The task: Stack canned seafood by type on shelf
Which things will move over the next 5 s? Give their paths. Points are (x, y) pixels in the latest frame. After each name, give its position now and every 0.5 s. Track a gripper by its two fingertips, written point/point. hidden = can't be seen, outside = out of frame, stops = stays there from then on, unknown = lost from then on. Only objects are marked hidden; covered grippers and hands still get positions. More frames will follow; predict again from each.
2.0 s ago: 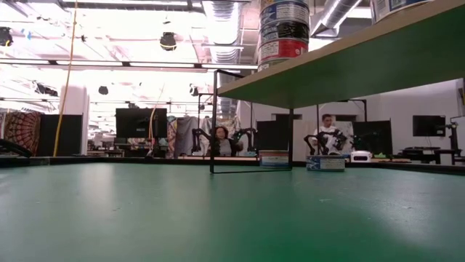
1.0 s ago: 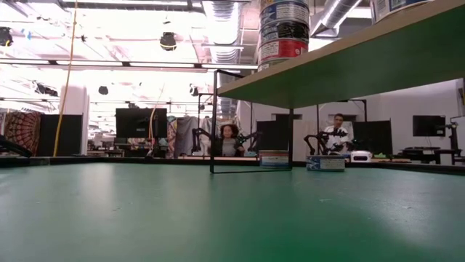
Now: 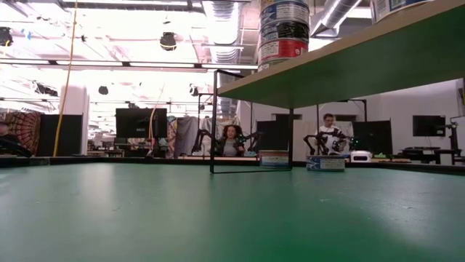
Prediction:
blue seafood can: (325, 163) (325, 163) (325, 163) (325, 163) (325, 163) (325, 163) (325, 163) (325, 163) (325, 163) (339, 153) (337, 152)
robot's left gripper: outside outside outside outside outside (198, 41)/(210, 28) (212, 87)/(221, 75) (209, 90)/(217, 77) stops
robot's right gripper: outside outside outside (457, 22)/outside (390, 68)/(416, 82) (346, 96)/(370, 101) (320, 138)/(340, 144) (331, 163)/(350, 165) (343, 170)/(353, 171) (366, 175)/(367, 175) (352, 148)/(355, 149)

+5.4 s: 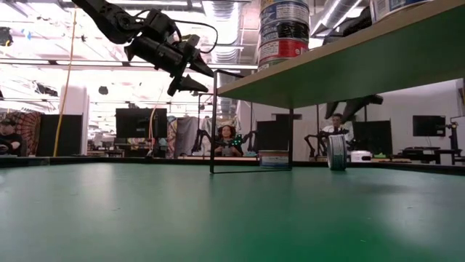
blue seafood can: (336, 152) (324, 135) (312, 118) (302, 104) hidden hidden hidden hidden hidden hidden hidden
white and navy can: (401, 6) (401, 6) (401, 6) (401, 6) (401, 6) (404, 5) (407, 5) stops
robot's left gripper: (208, 89)/(215, 77) (210, 88)/(216, 74) (212, 87)/(219, 72) (237, 58)/(241, 41) (254, 40)/(257, 22) outside outside outside outside outside outside
robot's right gripper: (325, 124)/(338, 129) (319, 150)/(343, 153) (323, 147)/(332, 149) (300, 88)/(304, 91) (297, 10)/(292, 13) outside outside outside outside outside outside

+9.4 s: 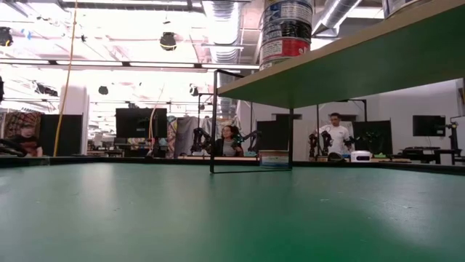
orange and blue can: (274, 159) (274, 159) (274, 159) (274, 159) (274, 159) (274, 159) (274, 159) (274, 159) (249, 153) (244, 151) (244, 151)
robot's left gripper: outside outside outside outside/(255, 1) (247, 14)/(250, 6) (247, 96)/(255, 84) (250, 135)/(262, 123) (248, 154)/(261, 145) (212, 165)/(221, 163) (218, 125)/(224, 120) (235, 120)/(253, 111)
robot's right gripper: outside outside outside/(297, 4) outside/(295, 9) outside (294, 1)/(302, 16) (292, 34)/(300, 46) (285, 29)/(293, 43) stops

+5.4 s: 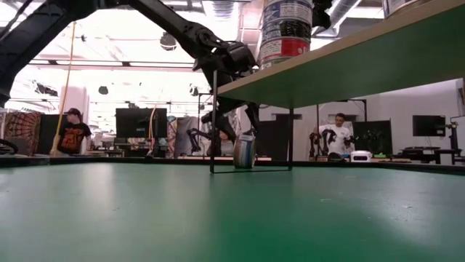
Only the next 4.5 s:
orange and blue can: (244, 151) (241, 152) (238, 152) (245, 93) (252, 31) (256, 5) hidden hidden hidden hidden
robot's left gripper: (236, 140)/(257, 132) (231, 152)/(253, 147) (229, 151)/(243, 150) (241, 115)/(247, 112) (250, 30)/(255, 26) outside outside outside outside outside
robot's right gripper: (283, 26)/(290, 40) (282, 25)/(289, 39) (282, 25)/(289, 39) (288, 24)/(292, 38) (289, 8)/(290, 22) outside/(278, 5) outside outside outside outside

